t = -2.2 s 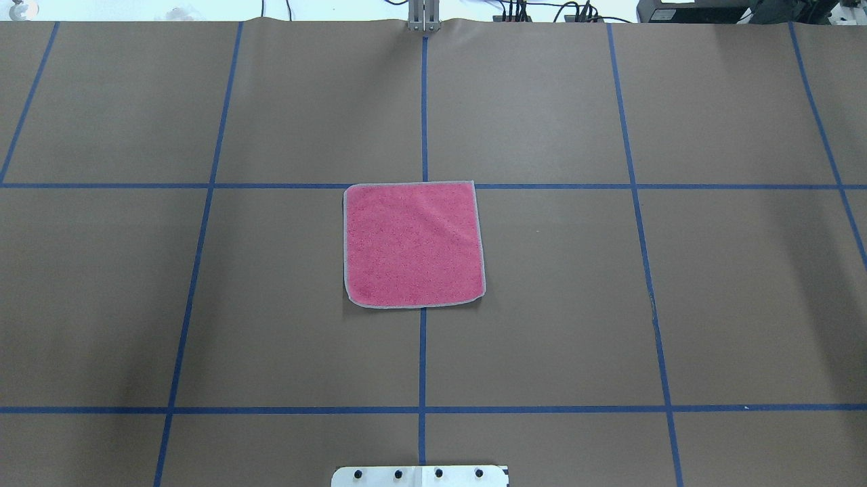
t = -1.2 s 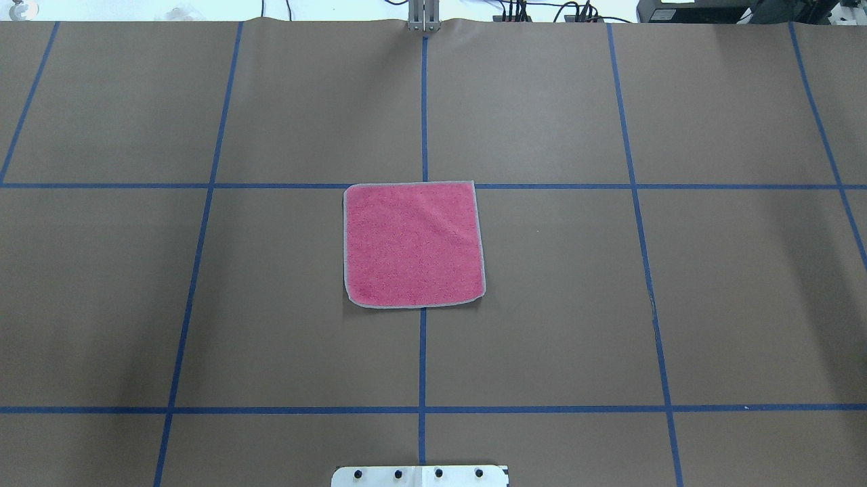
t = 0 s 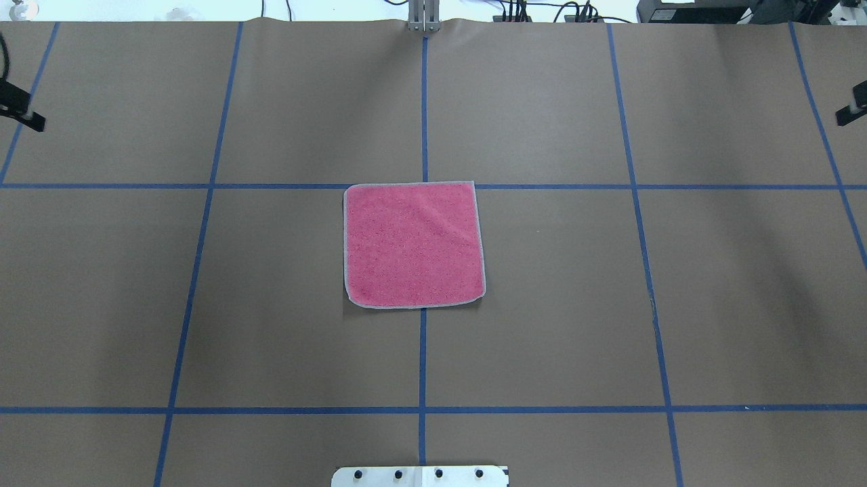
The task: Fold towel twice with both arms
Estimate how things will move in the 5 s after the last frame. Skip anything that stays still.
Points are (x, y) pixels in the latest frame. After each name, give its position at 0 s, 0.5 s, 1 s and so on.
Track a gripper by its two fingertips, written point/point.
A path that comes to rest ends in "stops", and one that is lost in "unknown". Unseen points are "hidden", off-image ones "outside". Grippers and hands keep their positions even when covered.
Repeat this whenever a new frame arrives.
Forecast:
robot's left gripper: outside/(33, 127) (132, 183)/(182, 166) (257, 243)/(302, 216) (318, 282)/(362, 253) (328, 301)/(371, 275) (334, 303)/(377, 278) stops
robot's right gripper: (844, 120)/outside (707, 141)/(753, 160) (618, 171)/(661, 195) (537, 227)/(579, 247) (512, 259)/(555, 276) (482, 267)/(525, 284) (470, 277)/(510, 292) (458, 279)/(493, 292) (466, 283)/(485, 290) (475, 285)/(479, 287) (478, 286)/(478, 286)

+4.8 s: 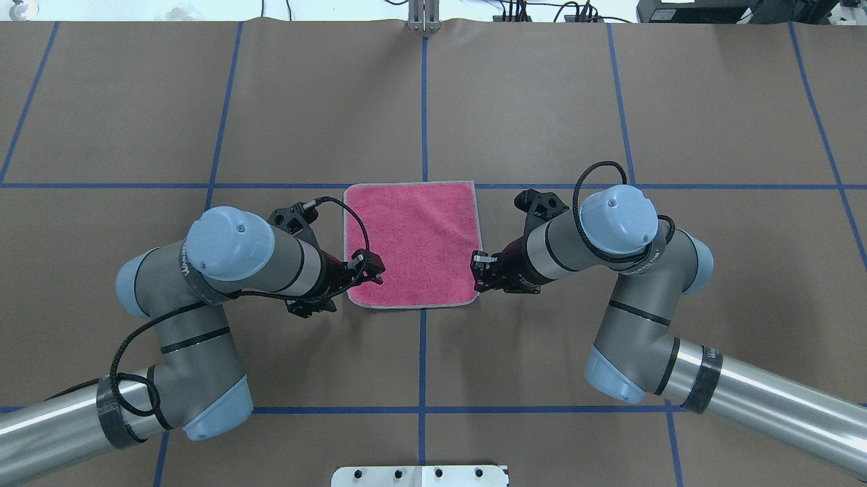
pink and grey towel: (413, 245) (413, 245) (413, 245) (413, 245) (413, 245) (413, 245) (413, 246) (412, 241) (413, 233) (412, 223) (412, 219)
robot's left gripper: (336, 305)/(379, 280) (343, 300)/(381, 278) (349, 298)/(373, 283) (349, 298)/(370, 286) (358, 294)/(365, 290) (364, 297)/(364, 296) (367, 296)/(367, 296) (367, 280)/(367, 280) (360, 264)/(361, 264) (356, 255)/(357, 255) (349, 239)/(349, 239)
robot's right gripper: (477, 286)/(479, 286) (478, 285)/(478, 286) (477, 284)/(477, 285) (476, 283)/(477, 284) (477, 283)/(478, 284) (477, 283)/(477, 283) (476, 273)/(476, 273) (477, 257)/(478, 257) (479, 244)/(480, 245) (487, 222)/(487, 222) (480, 215)/(481, 215)

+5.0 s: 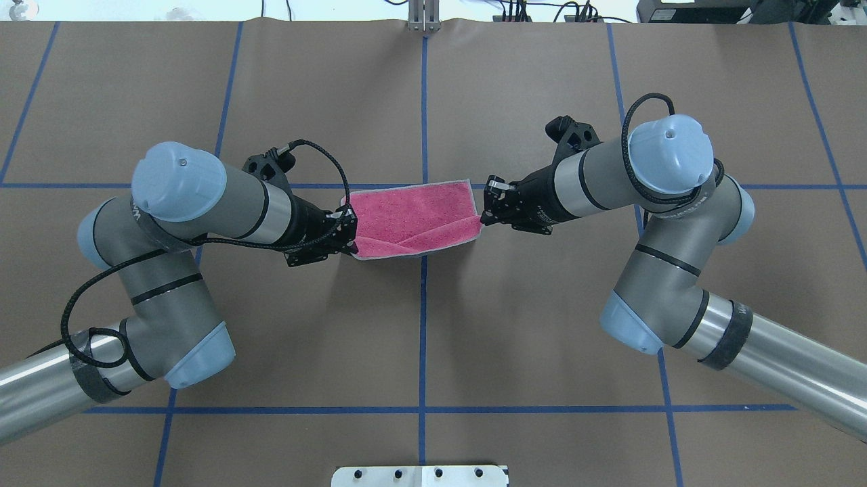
robot's left gripper: (349, 240)/(349, 240) (345, 241)/(345, 241) (347, 240)/(347, 240) (350, 232)/(350, 231) (346, 224)/(346, 224) (350, 217)/(350, 217) (347, 214)/(348, 214) (345, 212)/(345, 211) (343, 213)/(343, 213) (346, 213)/(346, 213) (350, 210)/(350, 210)
robot's right gripper: (480, 215)/(481, 215) (482, 213)/(482, 213) (482, 208)/(482, 208) (480, 202)/(481, 203) (472, 197)/(473, 197) stops

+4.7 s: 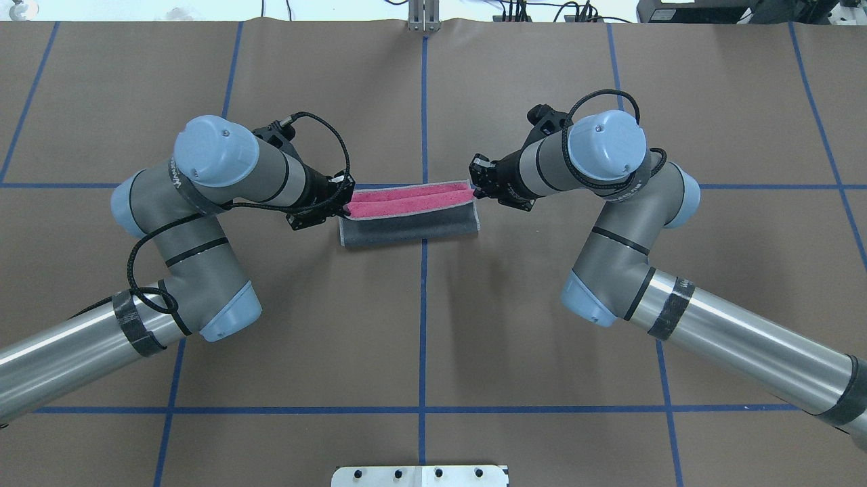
robot's left gripper: (348, 212)/(348, 212) (350, 210)/(350, 210) (347, 208)/(347, 208) (336, 211)/(352, 199) (320, 205)/(358, 176) (324, 205)/(358, 178) (332, 214)/(361, 192) (331, 226)/(369, 197) (346, 225)/(384, 196) stops
robot's right gripper: (477, 192)/(477, 192) (474, 191)/(475, 192) (475, 191)/(475, 191) (470, 186)/(482, 194) (461, 169)/(498, 197) (459, 168)/(497, 197) (460, 168)/(498, 197) (461, 168)/(499, 196) (469, 161)/(507, 190) (480, 153)/(518, 182) (484, 149)/(522, 179)

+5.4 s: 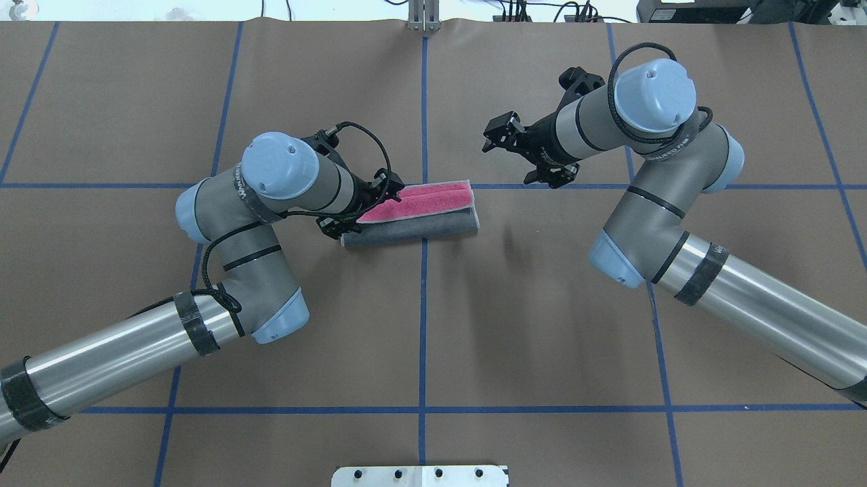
robot's left gripper: (360, 227)/(397, 199) (363, 226)/(400, 199) (370, 214)/(407, 186) (369, 206)/(405, 178) (377, 192)/(413, 164) (374, 174)/(409, 144) (365, 152)/(403, 122) (335, 136)/(375, 109) (316, 140)/(356, 113) (306, 140)/(347, 113) (304, 141)/(344, 114)
robot's right gripper: (487, 149)/(524, 178) (489, 150)/(527, 179) (489, 150)/(527, 179) (490, 150)/(528, 179) (496, 146)/(534, 175) (504, 139)/(542, 168) (493, 158)/(532, 186) (474, 182)/(516, 200) (465, 199)/(508, 211) (454, 204)/(495, 214) (456, 206)/(490, 215)

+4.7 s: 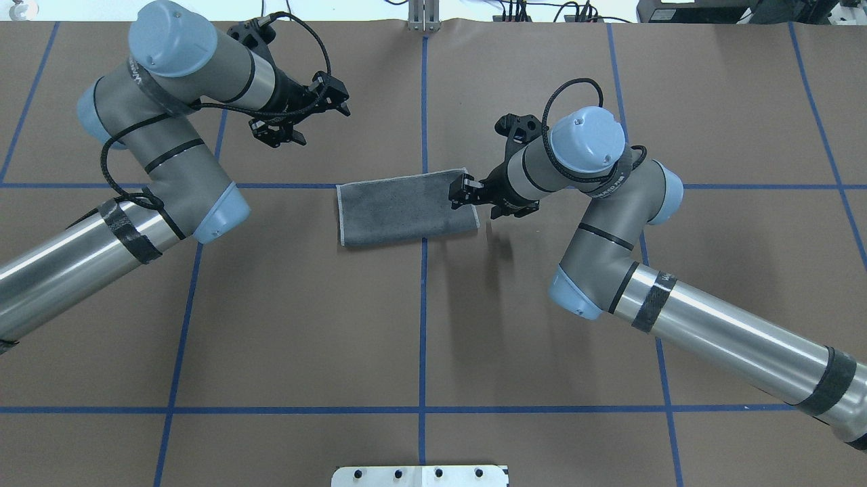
pink and grey towel: (408, 208) (408, 208) (408, 208) (408, 208) (408, 208) (409, 207) (414, 206) (445, 210) (454, 226) (444, 250) (433, 284)
robot's right gripper: (454, 204)/(492, 214) (454, 206)/(489, 215) (455, 208)/(482, 215) (458, 210)/(481, 216) (458, 214)/(481, 219) (466, 218)/(474, 220) (478, 205)/(479, 205) (508, 200)/(508, 200) (505, 241)/(505, 241) (457, 304)/(457, 304) (428, 345)/(428, 346)

